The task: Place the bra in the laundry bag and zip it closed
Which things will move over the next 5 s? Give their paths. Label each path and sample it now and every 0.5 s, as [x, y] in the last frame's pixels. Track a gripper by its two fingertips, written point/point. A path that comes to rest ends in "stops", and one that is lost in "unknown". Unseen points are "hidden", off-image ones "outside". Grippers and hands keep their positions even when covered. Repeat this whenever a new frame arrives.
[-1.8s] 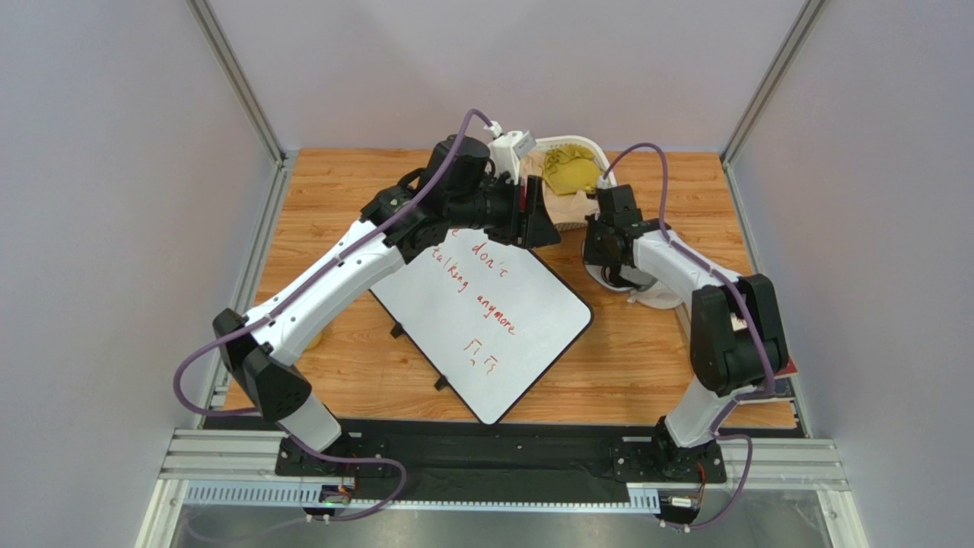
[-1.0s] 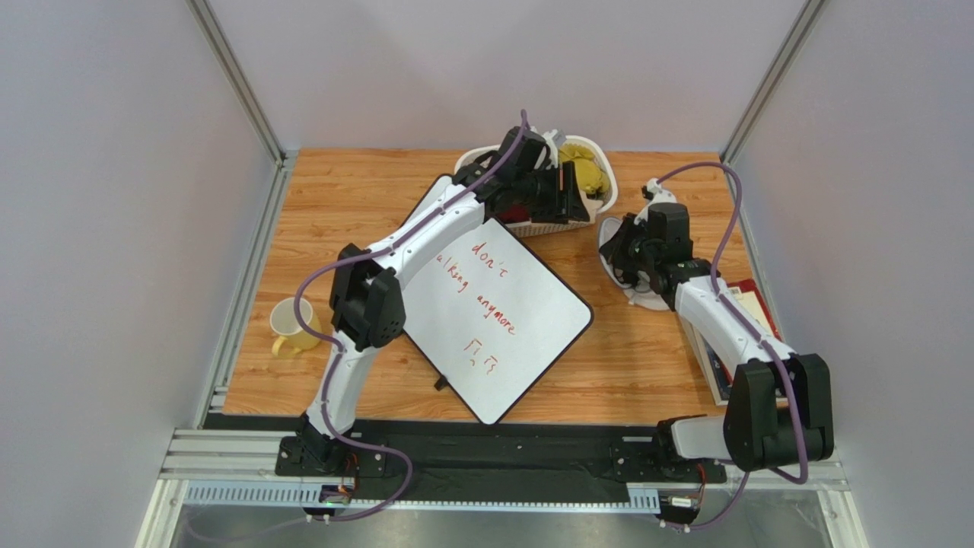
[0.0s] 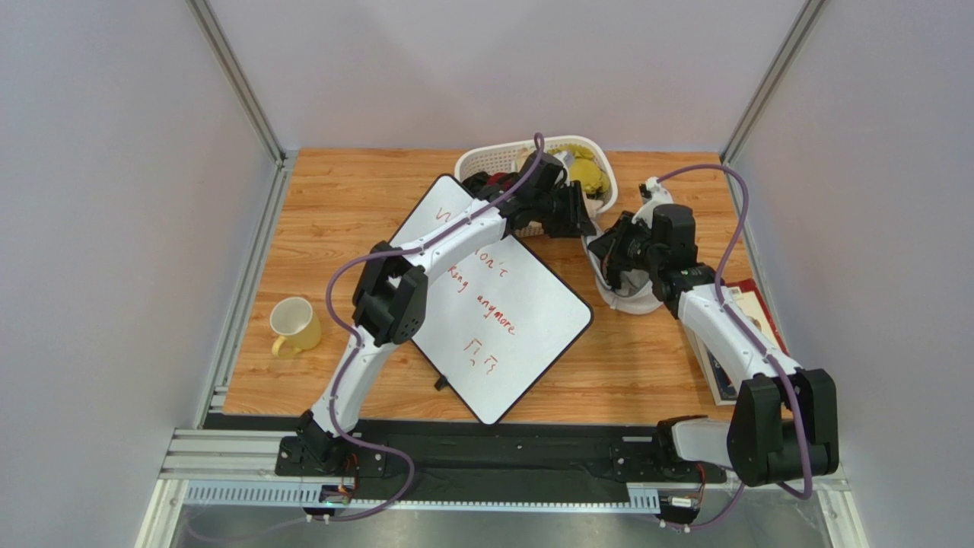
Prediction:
robot's left gripper: [584, 234]/[594, 232] [593, 233]/[593, 233] [592, 234]/[592, 234] [594, 230]/[594, 230] [602, 224]/[602, 224] [602, 227]/[602, 227] [602, 227]/[602, 227] [604, 227]/[604, 227] [604, 225]/[604, 225] [600, 226]/[600, 226] [597, 228]/[597, 228]
robot's right gripper: [591, 246]/[591, 246] [595, 242]/[618, 248] [602, 262]/[632, 270] [618, 275]/[620, 275] [629, 279]/[629, 279] [605, 274]/[630, 279] [618, 264]/[621, 264] [609, 280]/[609, 280] [618, 260]/[624, 262] [605, 263]/[615, 267] [603, 253]/[632, 263]

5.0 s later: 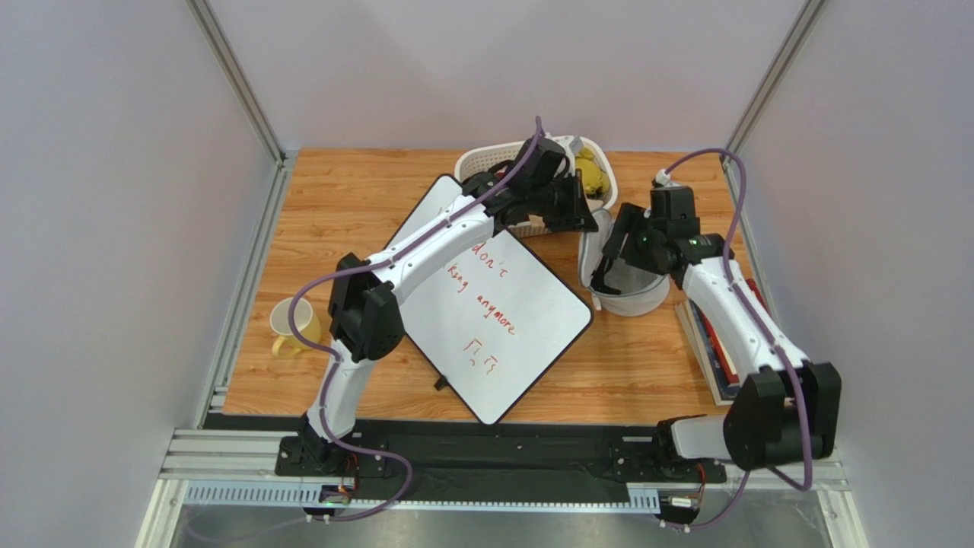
white mesh laundry bag: [624, 268] [615, 260] [614, 255] [600, 257] [634, 268] [611, 273] [608, 285] [612, 296] [613, 279] [609, 264] [609, 270]
black bra: [607, 276] [609, 274] [609, 274] [606, 275] [627, 277] hidden hidden hidden hidden hidden hidden
robot's left gripper: [596, 228]/[596, 228] [594, 222]/[594, 222] [598, 221]/[598, 221] [583, 217]/[600, 218] [574, 204]/[587, 226] [599, 201]/[596, 235] [622, 213]/[608, 243] [623, 240]/[621, 243] [629, 224]/[629, 224] [614, 224]/[614, 224] [609, 227]/[609, 227]
robot's right gripper: [605, 251]/[634, 260] [577, 266]/[610, 267] [569, 261]/[596, 262] [590, 259]/[590, 259] [624, 249]/[624, 249] [612, 271]/[612, 271] [607, 286]/[607, 286] [609, 292]/[609, 292] [647, 283]/[676, 289] [636, 284]/[666, 310] [623, 282]/[639, 314]

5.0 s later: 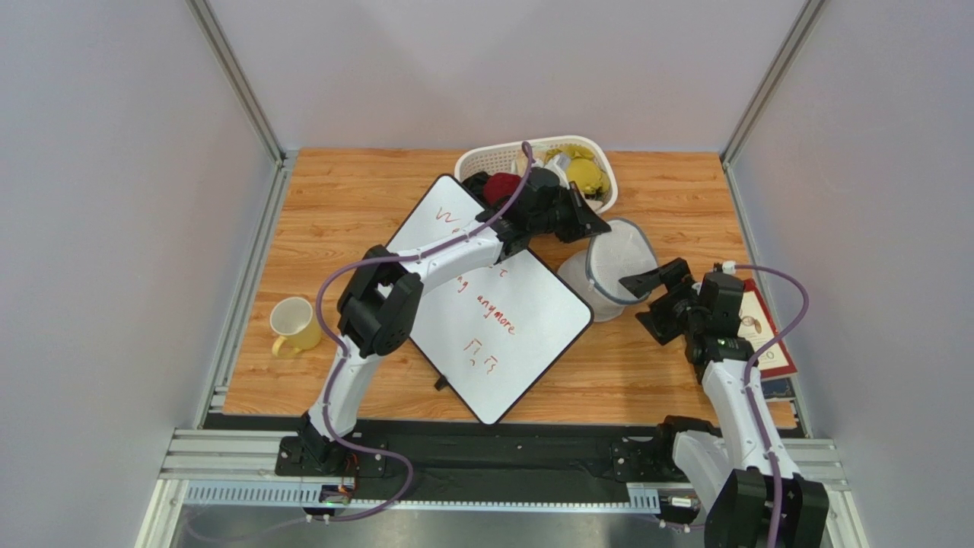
white mesh laundry bag: [609, 271] [610, 275] [625, 269] [624, 268] [623, 262] [621, 260] [620, 259] [622, 259] [628, 262] [621, 282] [618, 285]
robot's left gripper: [609, 228]/[609, 228] [611, 233]/[611, 233] [601, 231]/[610, 230] [571, 232]/[585, 238] [589, 249]/[601, 260] [586, 249]/[600, 263] [586, 253]/[604, 269] [596, 254]/[596, 254] [576, 261]/[576, 261] [608, 271]/[608, 271] [617, 273]/[617, 273]
robot's right gripper: [622, 280]/[637, 312] [621, 280]/[629, 305] [634, 278]/[634, 278] [636, 265]/[636, 265] [637, 256]/[637, 257] [635, 255]/[635, 255] [635, 253]/[635, 254] [634, 257]/[634, 257] [640, 264]/[640, 265] [634, 246]/[642, 259] [644, 257]/[669, 285]

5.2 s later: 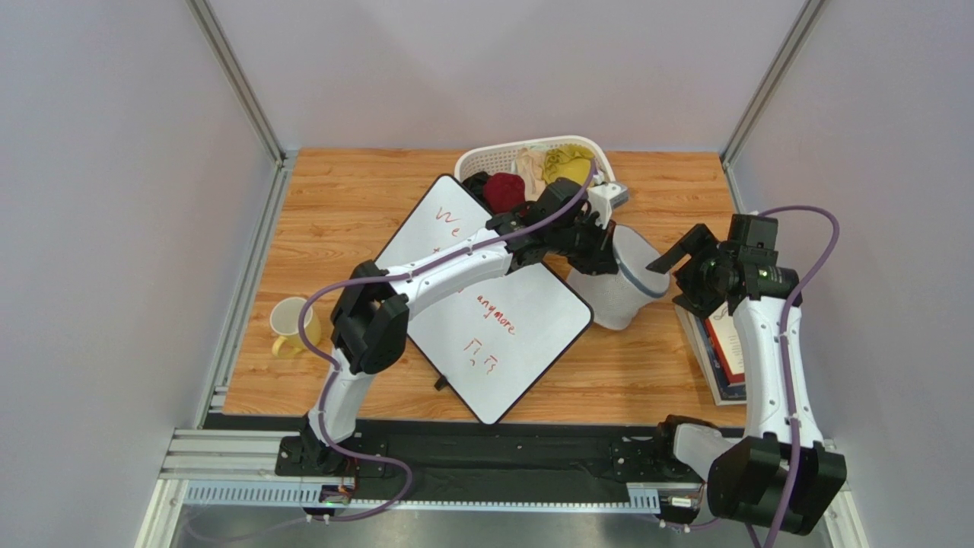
white mesh laundry bag: [618, 279] [615, 279] [611, 284] [609, 286] [611, 271] [619, 286] [627, 283] [625, 288] [625, 298] [630, 288] [626, 278]
robot's left gripper: [617, 270]/[617, 270] [614, 272]/[614, 272] [613, 282]/[613, 282] [606, 284]/[606, 284] [590, 267]/[590, 267] [635, 255]/[635, 255] [637, 263]/[637, 263] [639, 264]/[639, 264] [645, 274]/[645, 274] [612, 275]/[612, 275] [613, 268]/[613, 268]
robot's right gripper: [650, 267]/[675, 297] [636, 289]/[646, 323] [624, 276]/[626, 301] [627, 280]/[627, 280] [641, 273]/[641, 273] [650, 243]/[660, 259] [654, 268]/[670, 297] [655, 267]/[660, 302] [649, 262]/[649, 285] [649, 272]/[649, 272] [649, 249]/[649, 249]

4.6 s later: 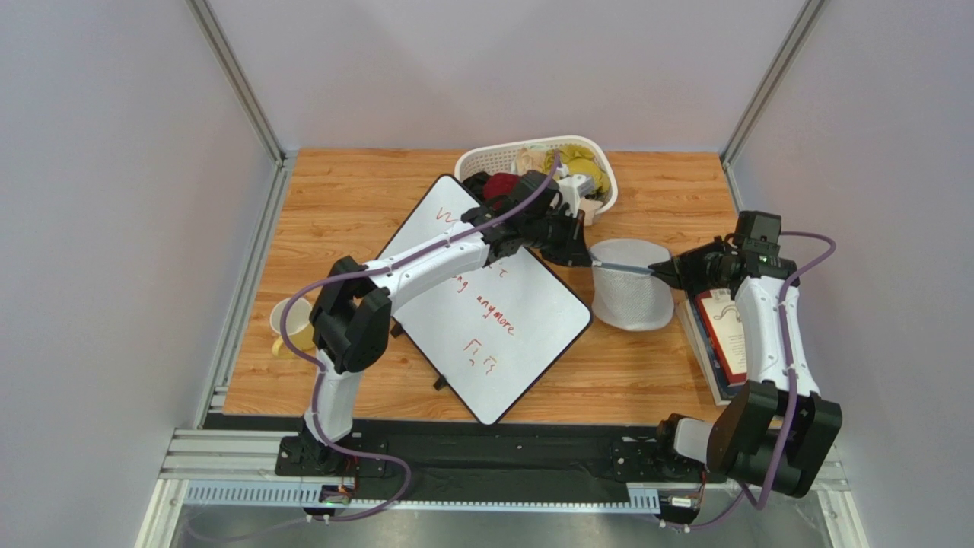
white mesh laundry bag: [632, 285] [628, 287] [640, 328] [635, 333] [629, 333] [627, 330] [618, 311] [618, 312] [618, 309] [611, 322] [607, 323]
robot's left gripper: [591, 263]/[591, 263] [638, 273]/[638, 273] [639, 278]/[639, 278] [640, 277]/[640, 277] [637, 276]/[637, 276] [629, 278]/[629, 278] [621, 285]/[621, 285] [621, 286]/[621, 286] [618, 287]/[618, 287] stops
robot's right gripper: [653, 269]/[653, 269] [646, 241]/[651, 250] [660, 256]/[675, 274] [652, 270]/[663, 290] [639, 282]/[646, 301] [630, 302]/[637, 318] [631, 274]/[641, 293] [618, 271]/[632, 288] [619, 254]/[635, 267] [602, 267]/[616, 276] [603, 288]/[604, 289]

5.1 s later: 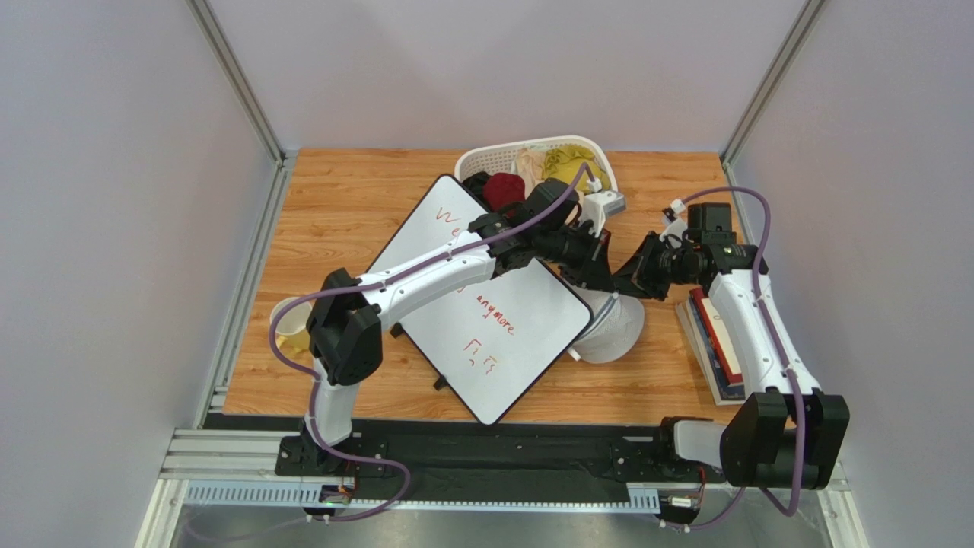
white mesh laundry bag: [606, 323] [630, 298] [636, 296] [653, 297] [651, 298] [650, 298] [650, 299] [649, 302] [642, 306] [636, 309] [638, 295]
robot's left gripper: [613, 288]/[613, 288] [614, 284]/[614, 284] [636, 264]/[645, 272] [653, 270]/[669, 290] [653, 263]/[667, 282] [658, 267]/[665, 276] [655, 264]/[666, 279] [652, 270]/[663, 291] [655, 280]/[655, 280] [638, 284]/[638, 284] [645, 269]/[645, 269]
robot's right gripper: [607, 286]/[607, 286] [639, 268]/[639, 268] [662, 266]/[662, 267] [671, 265]/[671, 265] [668, 265]/[668, 266] [665, 265]/[665, 265] [664, 266]/[664, 266] [657, 270]/[657, 270] [656, 272]/[656, 272] [641, 273]/[641, 273] [649, 256]/[649, 256]

